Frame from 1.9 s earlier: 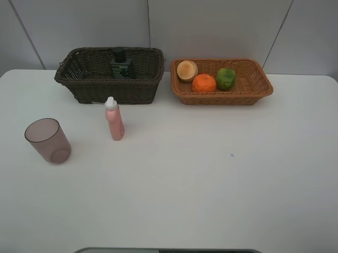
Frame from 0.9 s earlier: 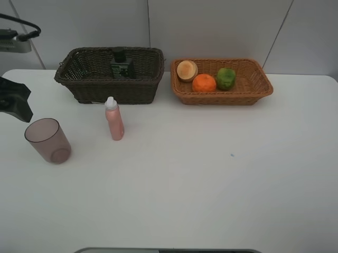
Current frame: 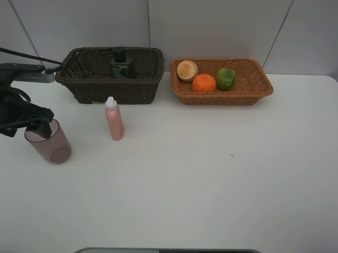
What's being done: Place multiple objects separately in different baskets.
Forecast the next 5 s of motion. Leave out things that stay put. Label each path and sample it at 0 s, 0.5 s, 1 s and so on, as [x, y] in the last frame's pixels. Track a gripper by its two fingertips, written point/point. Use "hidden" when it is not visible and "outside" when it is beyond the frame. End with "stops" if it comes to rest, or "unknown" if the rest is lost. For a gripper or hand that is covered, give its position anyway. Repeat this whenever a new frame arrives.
translucent pink cup: [49, 141] [51, 140] [51, 140] [49, 140] [46, 126] [41, 82] [48, 56] [63, 56] [72, 62] [80, 68] [87, 73]
black robot gripper: [12, 136]/[48, 138] [22, 141]/[55, 142] [30, 144]/[55, 144] [36, 144]/[51, 144] [39, 129]/[46, 130] [33, 85]/[40, 85] [41, 58]/[47, 58] [56, 58]/[62, 58] [64, 63]/[72, 63] [73, 68]/[82, 68] [70, 64]/[86, 63]

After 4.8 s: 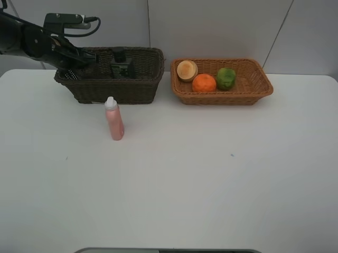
translucent pink cup: [85, 71] [89, 75] [91, 77] stops
pink bottle with white cap: [114, 119] [114, 119] [114, 119] [114, 119] [114, 119] [114, 119] [114, 119] [114, 120] [114, 120] [108, 105] [99, 83]
black robot gripper: [77, 71]/[87, 71] [63, 56]/[84, 55] [51, 46]/[82, 46] [59, 62]/[95, 61] [77, 89]/[114, 86] [87, 107]/[124, 103] [94, 118]/[129, 115] [101, 121]/[126, 118] [107, 122]/[122, 121] [101, 106]/[117, 104] [91, 83]/[108, 81]

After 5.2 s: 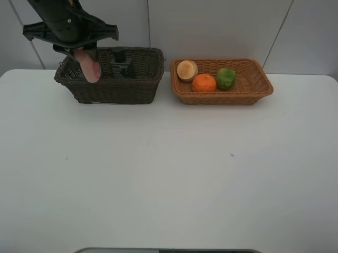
pink bottle with white cap: [86, 62] [87, 55] [90, 56] [96, 64] [102, 71] [104, 71] stops
black robot gripper: [77, 62]/[96, 60] [79, 56]/[96, 54] [82, 57]/[98, 56] [87, 64]/[102, 63] [91, 70]/[106, 69] [83, 65]/[108, 63] [70, 57]/[101, 55] [35, 38]/[74, 38] outside outside outside

